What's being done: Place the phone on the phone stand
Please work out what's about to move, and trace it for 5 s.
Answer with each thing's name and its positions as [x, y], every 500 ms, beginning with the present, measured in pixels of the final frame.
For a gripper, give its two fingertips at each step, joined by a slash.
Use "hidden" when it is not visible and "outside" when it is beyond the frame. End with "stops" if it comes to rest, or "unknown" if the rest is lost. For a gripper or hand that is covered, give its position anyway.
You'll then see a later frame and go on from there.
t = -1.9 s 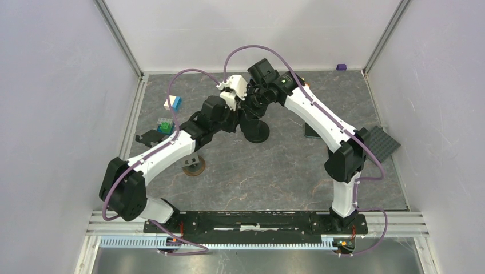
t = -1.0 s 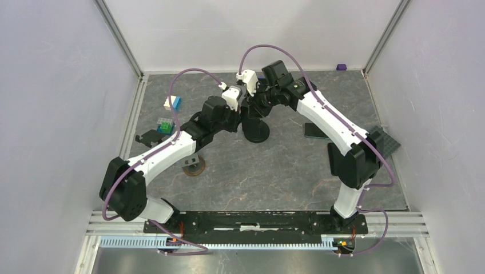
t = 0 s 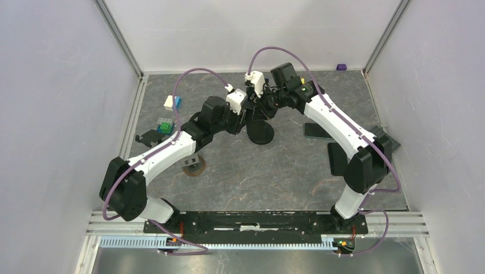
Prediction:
left gripper: [244, 131]/[249, 117] [245, 150]/[259, 142] [226, 136]/[241, 126] [231, 138]/[245, 132] [236, 135]/[245, 129] [239, 134]/[246, 129] [242, 134]/[247, 129] stops

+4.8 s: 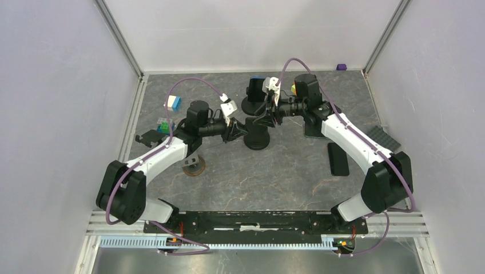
black phone stand with round base: [256, 133] [256, 133] [256, 133] [256, 133] [256, 133] [244, 130] [233, 113] [224, 101] stops
left gripper: [245, 135]/[248, 129] [245, 135]/[249, 130] [245, 136]/[249, 130] [248, 136]/[254, 129] [251, 136]/[254, 132] [237, 127]/[240, 124] [228, 111]/[230, 107] [221, 98]/[223, 95] [220, 101]/[223, 95] [218, 104]/[223, 96] [209, 109]/[220, 100]
right gripper: [253, 116]/[256, 123] [258, 113]/[255, 131] [267, 125]/[264, 137] [267, 137]/[282, 145] [273, 138]/[289, 146] stops

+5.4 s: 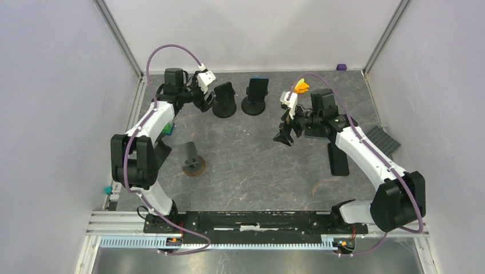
grey phone stand with wooden base: [192, 160] [192, 160] [192, 160] [192, 160] [192, 160] [192, 160] [194, 160] [201, 160] [214, 160] [234, 155] [251, 154]
left gripper: [204, 112]/[215, 99] [199, 109]/[211, 98] [190, 127]/[203, 116] [188, 154]/[200, 146] [185, 154]/[193, 149] [183, 153]/[188, 150] [185, 153]/[188, 150] [200, 151]/[203, 149] [226, 154]/[229, 152] [244, 146]/[247, 144] [255, 142]/[258, 140]
right gripper: [274, 139]/[290, 146] [274, 139]/[290, 146] [277, 143]/[292, 151] [277, 152]/[293, 159] [277, 153]/[293, 160] [277, 154]/[294, 160] [277, 154]/[294, 160] [277, 154]/[294, 160] [278, 153]/[293, 159] [279, 151]/[293, 158] [274, 150]/[290, 156]

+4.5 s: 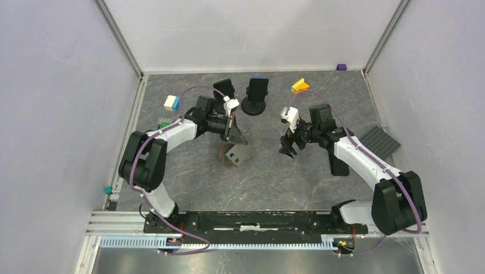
grey phone stand with wooden base: [235, 154] [252, 154] [256, 154] [256, 155] [256, 155] [257, 153] [260, 150] stops
left gripper: [245, 145]/[248, 143] [256, 142]/[258, 140] [259, 143]/[261, 140] [254, 145]/[259, 140] [251, 147]/[259, 143] [250, 146]/[257, 143] [251, 149]/[256, 145] stops
right gripper: [279, 151]/[293, 158] [273, 150]/[290, 156] [270, 153]/[287, 157] [267, 161]/[283, 164] [262, 166]/[277, 168] [263, 157]/[275, 163] [269, 152]/[281, 159] stops

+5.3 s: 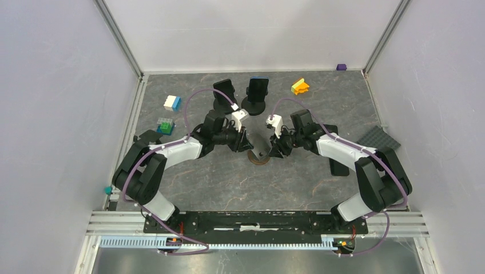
right gripper: [269, 155]/[283, 158] [270, 156]/[283, 160] [271, 157]/[283, 161] [276, 152]/[289, 158] [273, 152]/[283, 156] [270, 151]/[277, 153] [268, 149]/[272, 151] [266, 149]/[270, 151] stops

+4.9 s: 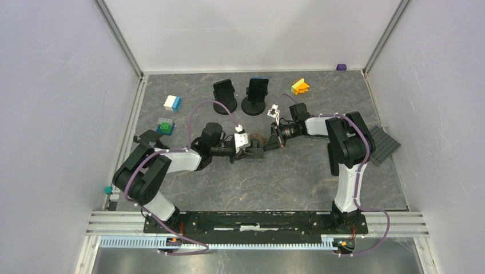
left gripper: [252, 156]/[255, 152] [253, 156]/[257, 152] [251, 154]/[255, 150] [251, 151]/[255, 148] [252, 151]/[256, 148] [250, 153]/[256, 150] [237, 152]/[252, 144] [231, 153]/[248, 144] [226, 154]/[244, 143] [225, 156]/[241, 146] [224, 157]/[240, 147]
right gripper: [264, 148]/[268, 151] [263, 148]/[267, 150] [264, 149]/[270, 150] [276, 146]/[286, 146] [294, 142]/[306, 146] [311, 140]/[323, 151] [325, 150]/[335, 160] [329, 155]/[338, 160] [333, 155]/[340, 157] [316, 153]/[324, 161] [323, 150]/[331, 162]

